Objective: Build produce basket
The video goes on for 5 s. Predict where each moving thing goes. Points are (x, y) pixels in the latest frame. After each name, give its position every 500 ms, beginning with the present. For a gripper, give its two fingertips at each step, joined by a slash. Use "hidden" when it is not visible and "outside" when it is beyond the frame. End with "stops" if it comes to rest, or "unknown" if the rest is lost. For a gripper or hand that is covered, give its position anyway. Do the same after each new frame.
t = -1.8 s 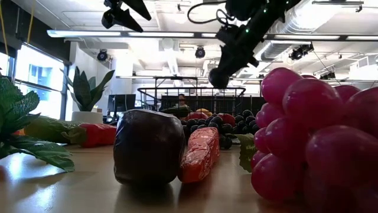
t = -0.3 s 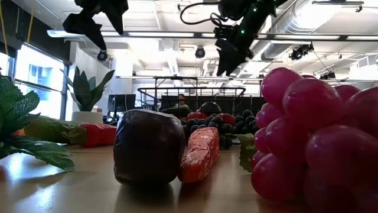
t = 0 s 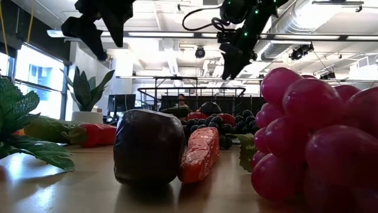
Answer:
bumpy green cucumber: (57, 130) (57, 130) (57, 130) (57, 130) (55, 130) (79, 114) (136, 68) (155, 52) (167, 66) (175, 82) (177, 91)
robot's left gripper: (103, 59)/(120, 48) (73, 83)/(92, 79) (65, 107)/(87, 105) (59, 127)/(84, 124) (57, 142)/(79, 140) (84, 126)/(97, 123) (139, 77)/(148, 71) (158, 58)/(165, 53) (169, 71)/(174, 69) (177, 86)/(181, 87) (177, 95)/(181, 96)
robot's right gripper: (224, 79)/(231, 79) (224, 80)/(232, 79) (224, 80)/(232, 80) (224, 80)/(232, 80) (224, 80)/(232, 80) (225, 80)/(232, 80) (223, 79)/(231, 79) (224, 79)/(235, 81) (230, 80)/(244, 83) (245, 81)/(262, 83) (248, 75)/(270, 80)

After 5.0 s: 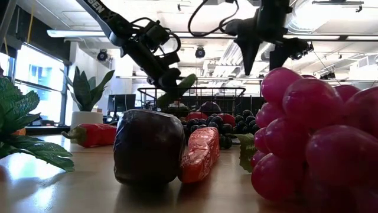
bumpy green cucumber: (177, 91) (168, 109) stops
long red pepper: hidden hidden hidden hidden hidden hidden hidden hidden (289, 56) (231, 30) (199, 29)
robot's left gripper: (177, 95)/(181, 96) (175, 94)/(181, 96) (180, 77)/(187, 78) (186, 68)/(191, 66) (181, 55)/(187, 52) (176, 44)/(183, 41) (176, 45)/(183, 42) (172, 47)/(179, 44) (159, 44)/(166, 42) (144, 45)/(149, 46) (137, 51)/(141, 51)
robot's right gripper: (248, 75)/(270, 80) (273, 71)/(297, 74) (317, 69)/(327, 70) outside/(367, 88) outside/(377, 113) outside outside outside (277, 51)/(279, 58) (221, 19)/(222, 24) (196, 13)/(198, 17)

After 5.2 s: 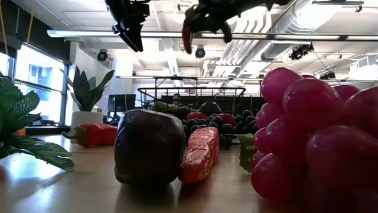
long red pepper: (188, 36) (176, 66) (172, 87) (170, 105) (172, 109) stops
robot's left gripper: (137, 51)/(141, 51) (137, 51)/(141, 51) (137, 51)/(141, 51) (137, 51)/(141, 51) (137, 51)/(141, 51) (137, 52)/(140, 48) (130, 48)/(134, 41) (115, 34)/(114, 22) (83, 1)/outside outside (0, 56)/outside
robot's right gripper: (185, 25)/(188, 28) (172, 58)/(175, 62) (168, 70)/(174, 76) (167, 68)/(175, 79) (171, 55)/(180, 66) (194, 38)/(203, 53) (233, 24)/(244, 46) (298, 26)/(307, 49) (325, 26)/(330, 50) (330, 24)/(333, 48) (332, 21)/(336, 47)

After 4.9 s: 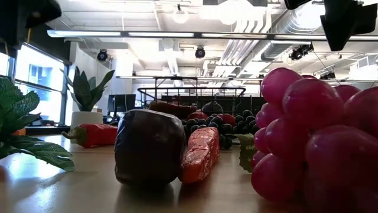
carrot with green leaves: (9, 130) (9, 130) (9, 130) (25, 133) (84, 85) (139, 48) (162, 38) (168, 48) (172, 69) (177, 81) (180, 88)
dark purple eggplant: (149, 147) (149, 147) (149, 147) (149, 147) (127, 147) (114, 146) stops
robot's left gripper: (9, 43)/outside outside outside outside (76, 103)/(66, 95) (146, 60)/(147, 54) (168, 40)/(171, 36) (169, 53)/(172, 50) (173, 75)/(176, 74) (177, 85)/(181, 84) (175, 94)/(180, 94)
robot's right gripper: (332, 21)/(336, 47) (332, 21)/(336, 47) (329, 23)/(333, 48) (329, 23)/(333, 48) (330, 23)/(333, 48) (324, 25)/(328, 49) (284, 43)/(294, 59) (262, 57)/(275, 68) (254, 62)/(269, 72) stops

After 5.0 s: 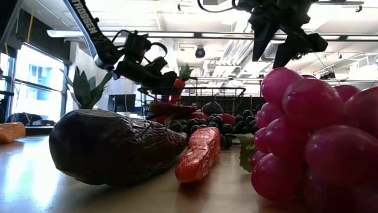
carrot with green leaves: (180, 88) (187, 102) (190, 104) stops
robot's left gripper: (175, 94)/(180, 94) (170, 93)/(177, 93) (168, 76)/(175, 76) (164, 63)/(169, 61) (169, 53)/(173, 47) (167, 51)/(170, 40) (161, 47)/(163, 33) (156, 51)/(157, 38) (157, 52)/(157, 39) (155, 63)/(158, 55) (150, 74)/(154, 69)
robot's right gripper: (256, 62)/(272, 73) (256, 62)/(272, 73) (261, 59)/(278, 71) (301, 37)/(319, 55) outside outside outside outside outside outside (268, 74)/(273, 81)

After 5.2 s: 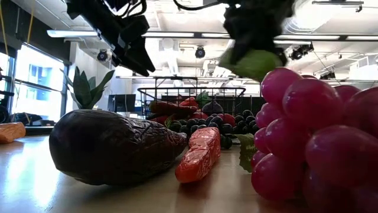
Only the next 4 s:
light green gourd: (251, 64) (209, 60) (195, 57) (186, 73) (186, 89) (183, 97) (179, 103) stops
robot's left gripper: (149, 75)/(154, 72) (148, 76)/(155, 73) (149, 74)/(156, 72) (149, 75)/(155, 72) (149, 75)/(155, 72) (149, 75)/(155, 72) (151, 75)/(156, 71) (137, 84)/(143, 78) (122, 84)/(134, 72)
robot's right gripper: (235, 66)/(240, 73) (195, 59)/(199, 65) (188, 45)/(192, 49) (176, 70)/(180, 74) (178, 84)/(182, 86) (174, 77)/(182, 82) (179, 67)/(187, 74) (189, 70)/(198, 77) (207, 57)/(216, 63)

